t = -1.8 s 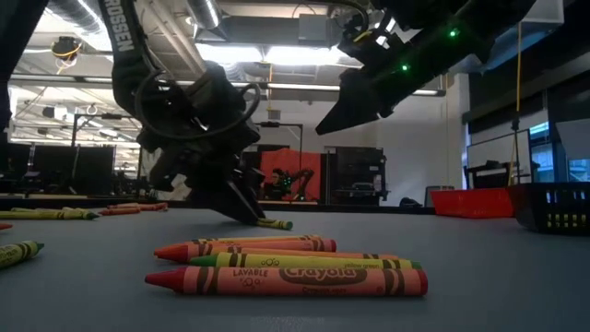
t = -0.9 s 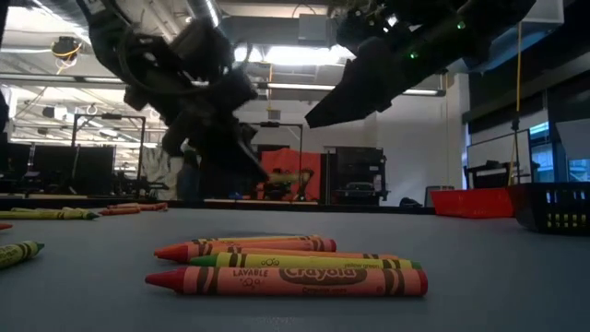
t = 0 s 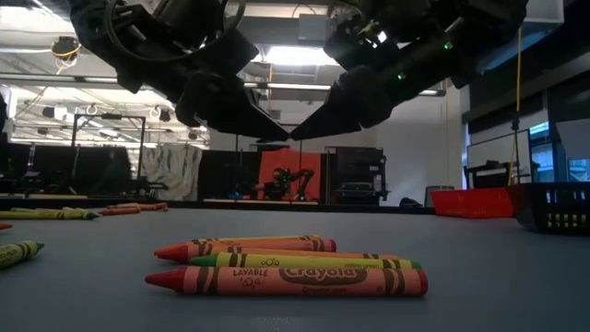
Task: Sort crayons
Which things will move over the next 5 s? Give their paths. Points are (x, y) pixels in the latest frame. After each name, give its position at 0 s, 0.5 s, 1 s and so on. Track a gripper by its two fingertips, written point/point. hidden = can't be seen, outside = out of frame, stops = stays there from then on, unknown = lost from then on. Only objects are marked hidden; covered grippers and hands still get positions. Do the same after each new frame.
green crayon: (301, 137) hidden hidden hidden (552, 149) hidden hidden hidden hidden hidden hidden
robot's left gripper: (286, 136)/(285, 136) (286, 136)/(286, 136) (286, 136)/(282, 136) (283, 141)/(279, 141) (283, 142)/(279, 143) (283, 143)/(280, 143) (289, 133)/(286, 133) (296, 119)/(292, 119) (266, 154)/(251, 154) (233, 163)/(212, 158) (227, 144)/(201, 137)
robot's right gripper: (292, 136)/(294, 136) (294, 137)/(294, 137) (343, 125)/(343, 125) (501, 105)/(499, 106) outside outside (490, 116)/(494, 123) (422, 74)/(424, 88) (344, 99)/(345, 105) (324, 117)/(318, 130) (323, 88)/(314, 114)

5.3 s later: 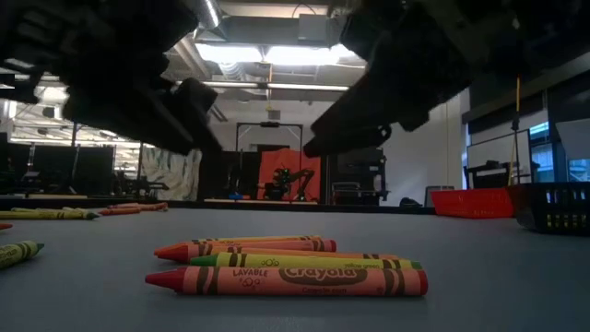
green crayon: (257, 241) (257, 241) (257, 241) (254, 239) (247, 235) (239, 232) (238, 232) (246, 222) (303, 195) (414, 161) (481, 141)
green crayon: (17, 253) (17, 253) (17, 253) (17, 253) (17, 253) (16, 252) (12, 251) (8, 250) stops
robot's left gripper: (216, 153)/(183, 150) (189, 171)/(148, 171) (177, 116)/(128, 105) (193, 116)/(155, 110) (202, 136)/(175, 130) (196, 210)/(181, 213) (201, 208)/(191, 209) (223, 168)/(207, 173) (252, 104)/(241, 106) stops
robot's right gripper: (311, 134)/(304, 154) (276, 182)/(273, 199) (290, 208)/(284, 218) (300, 236)/(291, 231) (298, 241)/(290, 226) (257, 228)/(262, 220) (257, 250)/(259, 245) (256, 239)/(256, 239) (314, 177)/(314, 176) (440, 120)/(441, 120) (531, 157)/(532, 156)

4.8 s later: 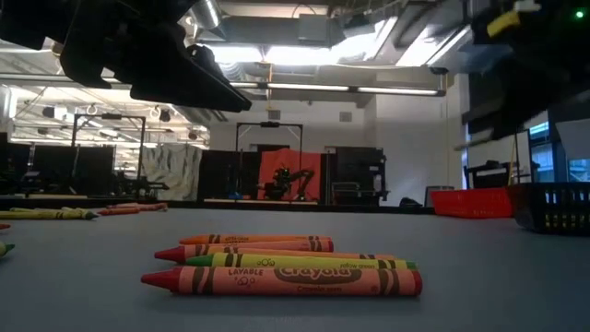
orange crayon: (255, 242) (255, 242) (255, 242) (255, 242) (255, 242) (255, 242) (254, 242) (251, 241) (259, 227) (289, 192) (361, 120)
robot's left gripper: (251, 105)/(240, 105) (250, 106)/(239, 106) (250, 107)/(239, 106) (249, 109)/(237, 106) (223, 142)/(202, 135) (211, 166)/(185, 159) (213, 166)/(188, 160) (214, 166)/(191, 160) (214, 166)/(191, 160) (216, 163)/(193, 156) (223, 159)/(204, 153)
robot's right gripper: (498, 139)/(499, 138) (566, 164)/(568, 162) outside (434, 92)/(437, 98) (334, 130)/(332, 138) (293, 171)/(288, 178) (295, 237)/(289, 233) (301, 261)/(296, 253) (301, 260)/(300, 259) (335, 195)/(334, 194) (387, 118)/(388, 118)

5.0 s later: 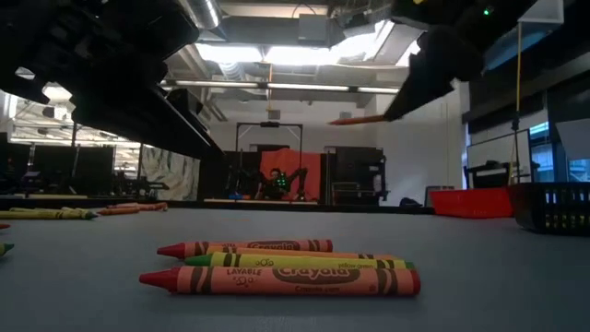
orange crayon: (361, 120) (415, 126) hidden hidden hidden hidden hidden hidden hidden hidden hidden
red crayon: (246, 248) (246, 248) (246, 248) (246, 248) (246, 248) (246, 248) (246, 248) (246, 248) (246, 248) (253, 244) (265, 237)
robot's right gripper: (387, 118)/(388, 118) (433, 119)/(434, 119) (462, 156)/(464, 156) (464, 178)/(468, 177) (448, 167)/(459, 162) (395, 138)/(404, 137) (353, 99)/(354, 107) (328, 132)/(315, 146) (291, 204)/(275, 211) (294, 256)/(284, 252) (290, 255)/(289, 254)

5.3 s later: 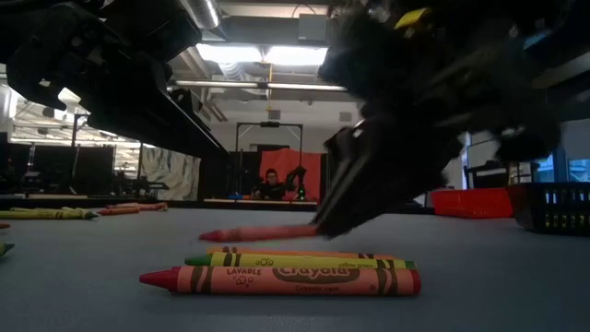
red crayon: (272, 232) (430, 94) (567, 30) hidden hidden hidden hidden hidden hidden hidden hidden
red crayon: (283, 280) (283, 280) (283, 280) (283, 280) (283, 280) (283, 280) (283, 280) (283, 280) (283, 280) (285, 284) (285, 301)
robot's left gripper: (227, 158)/(213, 154) (228, 157)/(213, 153) (233, 156)/(220, 153) (237, 157)/(225, 154) (237, 156)/(224, 153) (237, 156)/(224, 153) (236, 156)/(223, 153) (232, 159)/(214, 154) (233, 156)/(216, 150) stops
robot's right gripper: (327, 230)/(325, 229) (498, 88)/(491, 93) outside outside outside outside outside (442, 88)/(419, 115) (342, 189)/(334, 195) (345, 258)/(333, 251) (347, 275)/(340, 268)

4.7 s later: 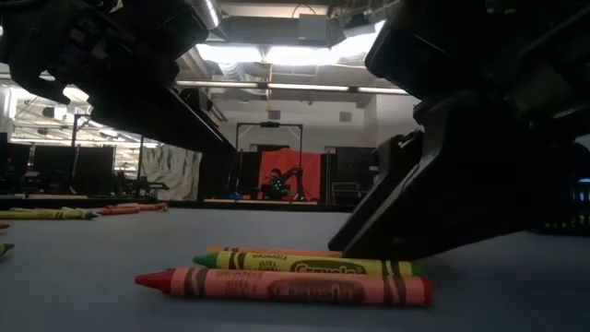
light orange crayon: (305, 256) (303, 253) (306, 234) (340, 163) (414, 125) (449, 128) (464, 144) (467, 172) hidden hidden hidden
red crayon: (287, 287) (283, 307) (282, 314) (283, 308) stops
robot's left gripper: (235, 154)/(217, 148) (235, 154)/(217, 148) (235, 154)/(217, 148) (235, 154)/(217, 148) (237, 151)/(221, 144) (238, 151)/(222, 145) (237, 151)/(222, 145) (238, 151)/(222, 145) (239, 149)/(224, 143) (242, 143)/(228, 135) (242, 144)/(227, 135)
robot's right gripper: (344, 269)/(333, 260) (340, 268)/(339, 266) (332, 254)/(332, 253) (367, 159)/(367, 159) (435, 122)/(436, 122) (461, 123)/(463, 122) (483, 139)/(485, 137) (470, 171)/(472, 170) (468, 176)/(478, 172) (423, 148)/(434, 146) (401, 118)/(407, 122)

